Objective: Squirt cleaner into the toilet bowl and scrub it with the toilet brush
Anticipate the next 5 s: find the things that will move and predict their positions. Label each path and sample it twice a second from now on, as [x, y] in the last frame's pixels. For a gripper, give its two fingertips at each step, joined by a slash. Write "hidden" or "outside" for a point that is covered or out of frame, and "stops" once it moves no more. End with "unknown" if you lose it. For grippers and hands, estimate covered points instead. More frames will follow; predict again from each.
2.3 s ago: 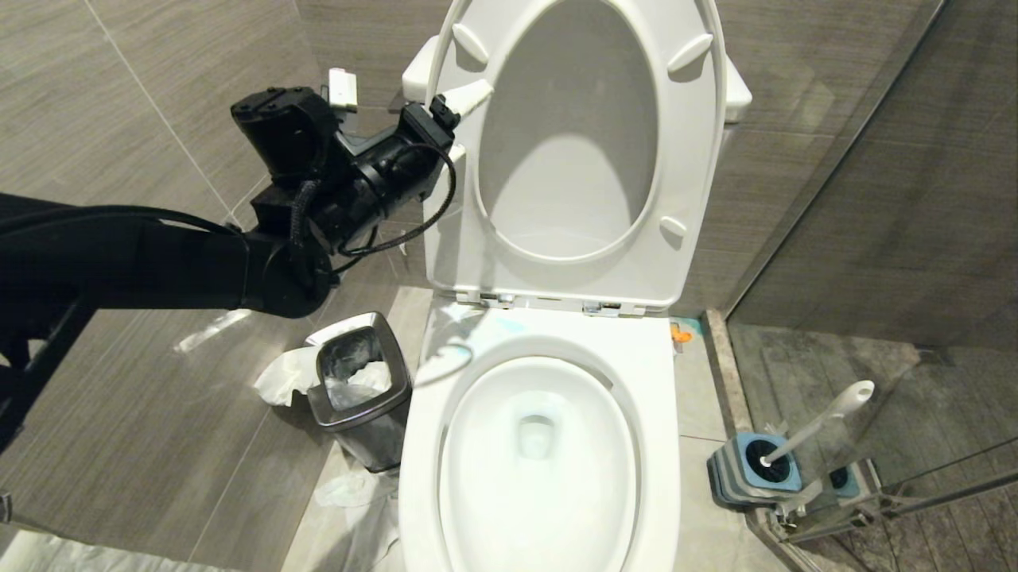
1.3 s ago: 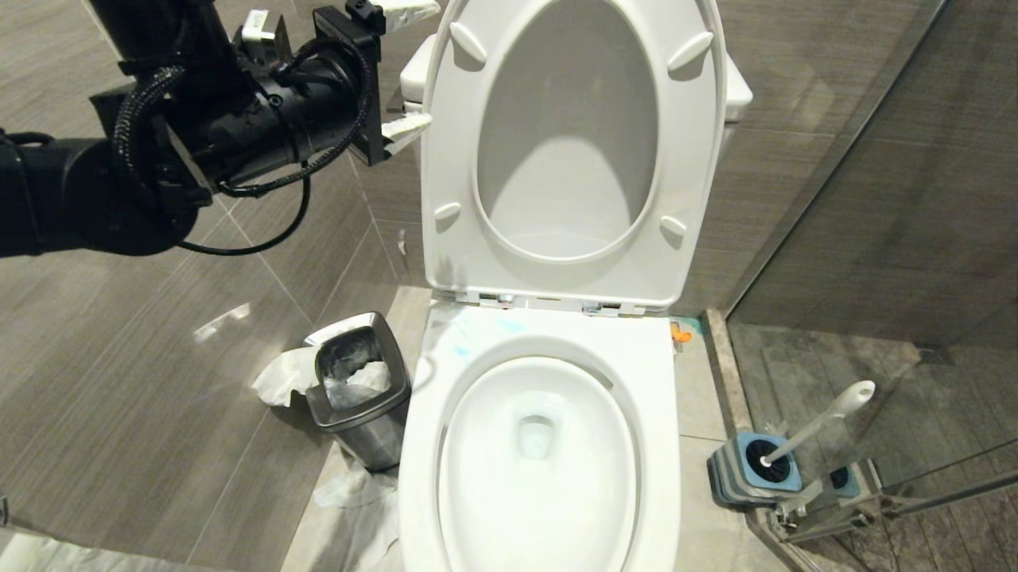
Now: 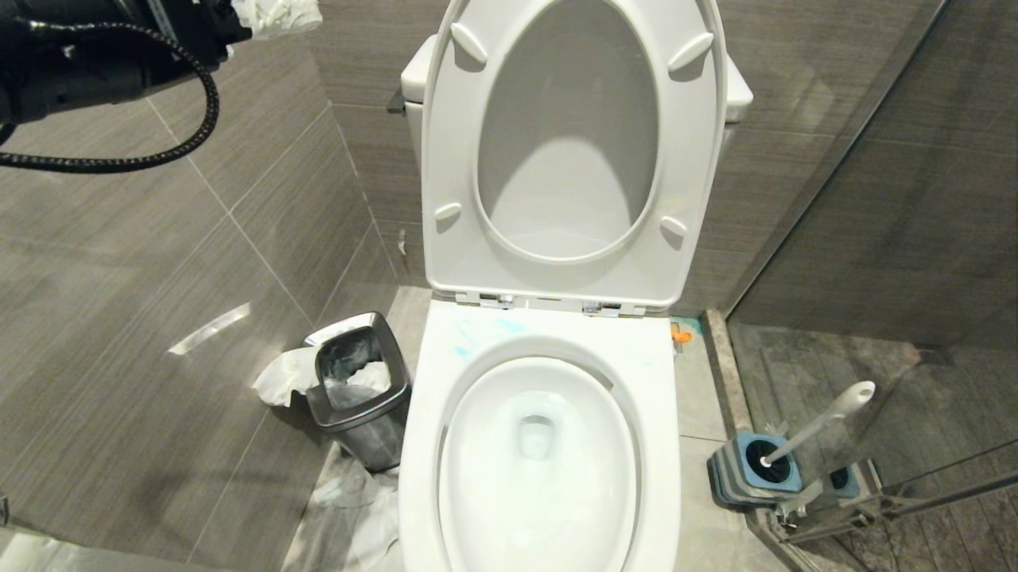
robot's left gripper: [226, 41]/[317, 5] outside outside outside outside outside outside outside outside outside outside

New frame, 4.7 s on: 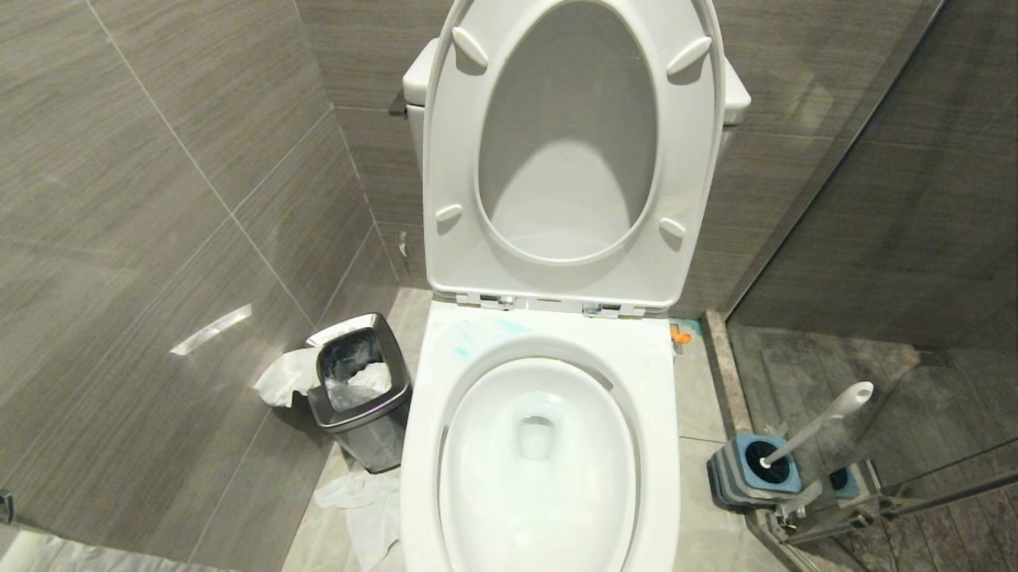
white cleaner bottle with orange cap: [666, 359] [666, 359] [666, 359] [666, 359] [666, 359] [666, 359] [666, 359] [666, 359] [667, 357] [674, 342] [686, 321]

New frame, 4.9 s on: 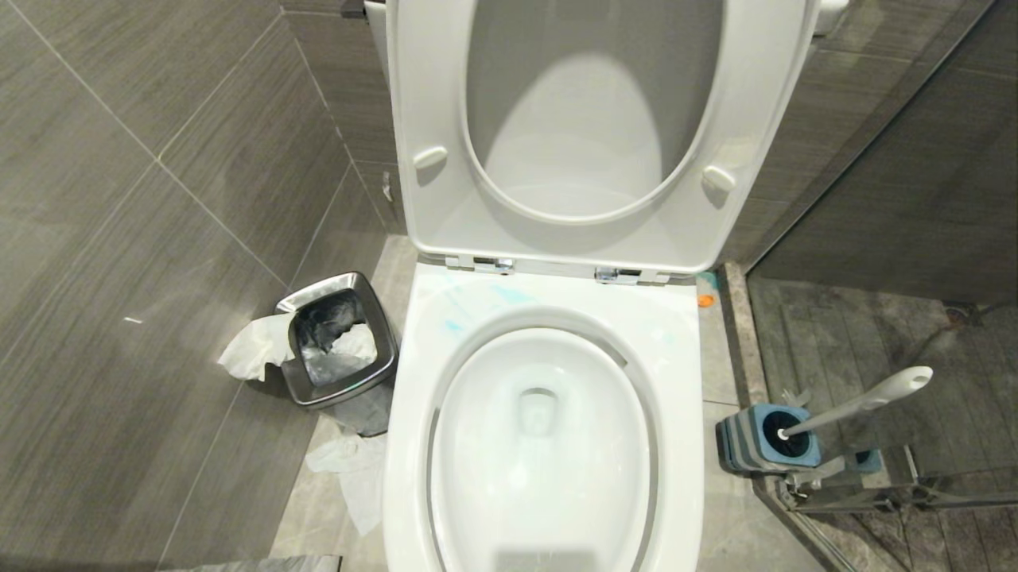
white cleaner bottle with orange cap: [684, 324] [698, 300] [716, 276] hidden hidden hidden hidden hidden hidden hidden hidden
robot's right gripper: outside outside outside outside outside outside [972, 513]/[974, 512] [878, 438]/[879, 438] [808, 380]/[809, 380] [770, 360]/[771, 360] [755, 355]/[756, 355]

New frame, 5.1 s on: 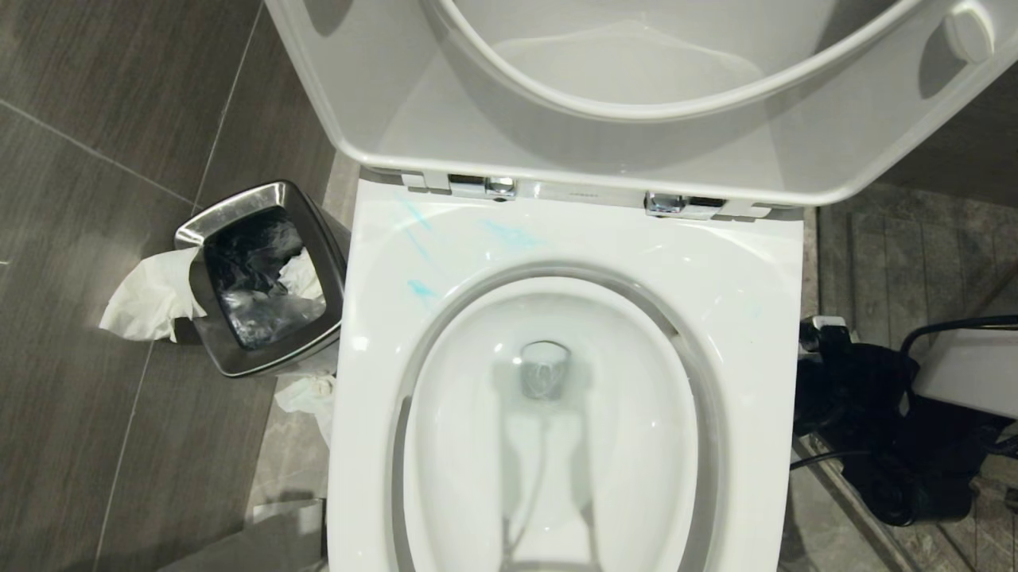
robot's right gripper: [755, 353]/[756, 353] [751, 329]/[752, 329] [747, 313]/[748, 313] [734, 300]/[753, 299] [708, 301]/[751, 295] [699, 289]/[749, 281] [681, 278]/[731, 264] [677, 261]/[729, 244] [673, 251]/[725, 233] [673, 246]/[725, 227] [675, 241]/[727, 223]

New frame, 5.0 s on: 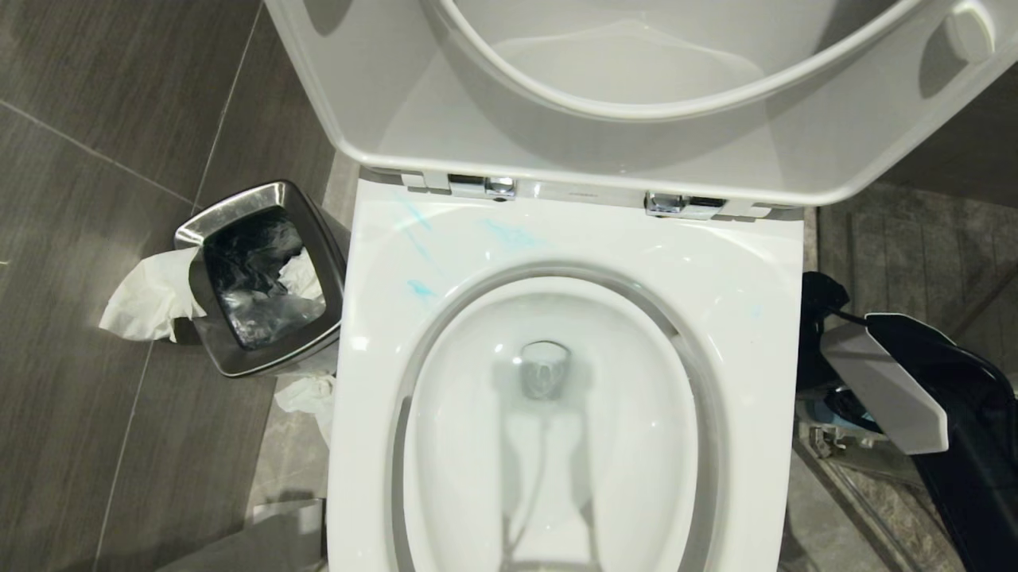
white cleaner bottle with orange cap: hidden hidden hidden hidden hidden hidden [919, 130] [945, 116] [942, 172] [980, 209] [996, 231]
robot's right gripper: [675, 241]/[727, 223] [674, 241]/[726, 222] [685, 234]/[714, 224] [689, 228]/[716, 219] [707, 206]/[734, 197] [738, 172]/[769, 163] [790, 141]/[826, 133] [860, 125]/[902, 117] [1001, 123]/outside outside outside

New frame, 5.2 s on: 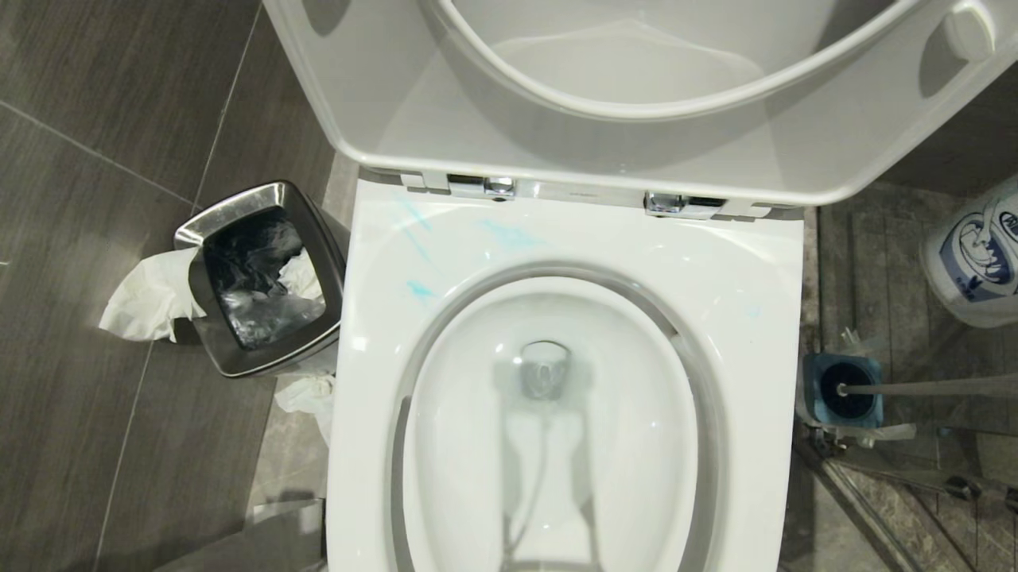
white cleaner bottle with orange cap: [999, 240] [997, 240] [1002, 243] [1006, 245] [1008, 246] [1008, 251] [1006, 263] [1004, 280] [991, 308] [950, 316] [889, 283]
robot's right gripper: outside outside outside outside outside outside outside outside outside [957, 258]/[1014, 242] [788, 285]/[840, 262]

